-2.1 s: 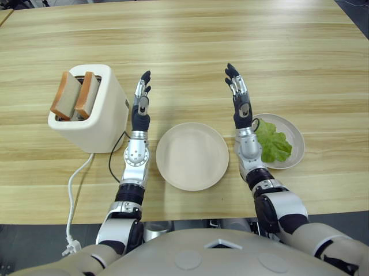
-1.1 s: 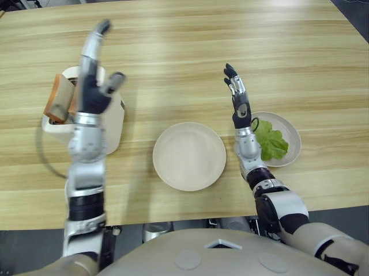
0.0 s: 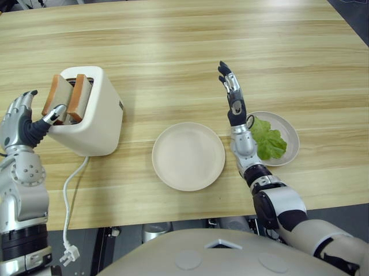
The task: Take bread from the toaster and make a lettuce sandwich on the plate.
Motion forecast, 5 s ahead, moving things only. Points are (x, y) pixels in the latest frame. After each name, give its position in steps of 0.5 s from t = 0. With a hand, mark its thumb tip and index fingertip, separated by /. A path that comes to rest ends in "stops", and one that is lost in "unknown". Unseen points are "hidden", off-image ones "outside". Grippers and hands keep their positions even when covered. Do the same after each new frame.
slice of bread: (59, 101) (59, 100) (56, 97) (36, 86) (55, 91) (130, 111) (178, 128) (185, 140) (193, 152) (190, 156) (189, 157)
green lettuce leaf: (267, 140) (266, 140) (266, 140) (268, 140) (269, 141) (271, 141) (271, 141) (271, 141) (270, 141) (272, 137) (271, 131)
small glossy grey plate: (269, 139) (269, 139) (268, 139) (270, 139) (271, 140) (271, 141) (271, 141) (270, 140) (270, 140) (274, 135) (275, 133)
left robot hand: (64, 106)/(37, 91) (61, 111)/(41, 99) (52, 109)/(39, 102) (22, 79)/(13, 81) (38, 74)/(35, 79) (117, 92)/(110, 92) (166, 107)/(158, 102) (171, 117)/(165, 110) (177, 127)/(172, 117) (159, 113)/(143, 87) (157, 108)/(137, 78)
right robot hand: (237, 102)/(221, 62) (238, 102)/(221, 62) (237, 102)/(221, 63) (233, 103)/(217, 65) (245, 101)/(233, 59) (278, 96)/(273, 43) (293, 101)/(294, 47) (282, 121)/(284, 78) (270, 141)/(275, 110) (274, 144)/(273, 118) (277, 137)/(271, 111)

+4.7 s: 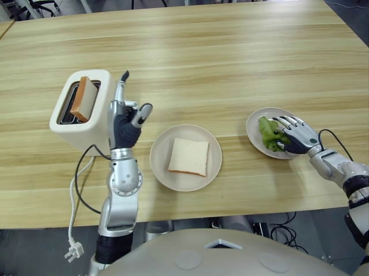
green lettuce leaf: (273, 135) (269, 128) (255, 102) (231, 124) (206, 146) (186, 163) (187, 163) (187, 163) (187, 160) (188, 158) (188, 157)
left robot hand: (150, 105)/(127, 71) (161, 110)/(144, 82) (152, 105)/(132, 77) (154, 106)/(136, 79) (157, 107)/(139, 82) (159, 109)/(143, 85) (159, 109)/(144, 87) (158, 109)/(143, 85) (161, 111)/(147, 87) (166, 113)/(151, 90) (151, 106)/(127, 74)
right robot hand: (277, 143)/(273, 118) (277, 133)/(269, 106) (260, 108)/(258, 96) (236, 128)/(229, 111) (211, 148)/(201, 126) (194, 166)/(178, 137) (197, 161)/(182, 129) (195, 166)/(187, 142) (194, 162)/(187, 140) (194, 154)/(187, 134) (203, 143)/(198, 113)

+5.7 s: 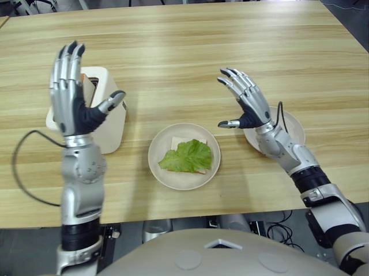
slice of bread: (82, 97) (82, 97) (82, 97) (85, 97) (82, 93) (45, 39) (136, 68) (192, 132) (190, 145) (195, 151) (191, 151)
left robot hand: (124, 93)/(83, 45) (108, 106)/(73, 82) (86, 103)/(45, 85) (94, 108)/(71, 98) (82, 99)/(66, 90) (37, 29)/(21, 40) (115, 55)/(104, 52) (179, 116)/(174, 111) (180, 127)/(176, 121) (187, 133)/(183, 126) (183, 135)/(178, 127)
right robot hand: (219, 125)/(217, 79) (221, 126)/(220, 82) (221, 129)/(221, 86) (221, 130)/(220, 86) (221, 130)/(220, 88) (219, 130)/(219, 87) (222, 139)/(219, 90) (222, 157)/(213, 106) (218, 170)/(203, 124) (212, 183)/(190, 144) (204, 185)/(183, 155)

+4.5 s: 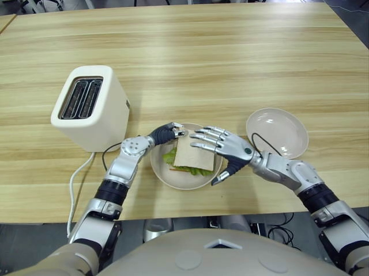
slice of bread: (190, 155) (187, 155) (187, 157) (189, 156) (191, 156) (190, 158) (189, 156) (191, 144) (194, 129) (196, 113) (197, 108)
slice of bread: (195, 151) (191, 151) (192, 155) (195, 150) (196, 150) (195, 152) (195, 150) (197, 139) (200, 123) (202, 108) (203, 102)
green lettuce leaf: (190, 159) (186, 159) (187, 163) (189, 159) (191, 159) (190, 160) (190, 158) (192, 146) (194, 130) (197, 113) (198, 109)
large beige plate: (186, 156) (183, 156) (184, 159) (186, 156) (187, 156) (186, 158) (186, 155) (189, 143) (192, 126) (195, 109) (196, 104)
left robot hand: (187, 133)/(183, 126) (183, 135)/(178, 127) (174, 74)/(149, 29) (172, 86)/(158, 55) (173, 180)/(177, 167) (171, 208)/(177, 202) (167, 203)/(172, 198) (167, 185)/(172, 180) (172, 163)/(175, 158) (176, 141)/(179, 136) (179, 131)/(173, 120)
right robot hand: (212, 183)/(190, 144) (204, 185)/(183, 155) (205, 189)/(186, 160) (227, 133)/(210, 116) (228, 173)/(222, 167) (224, 197)/(217, 192) (217, 204)/(209, 198) (214, 191)/(206, 185) (212, 167)/(206, 161) (211, 144)/(206, 138) (210, 132)/(209, 109)

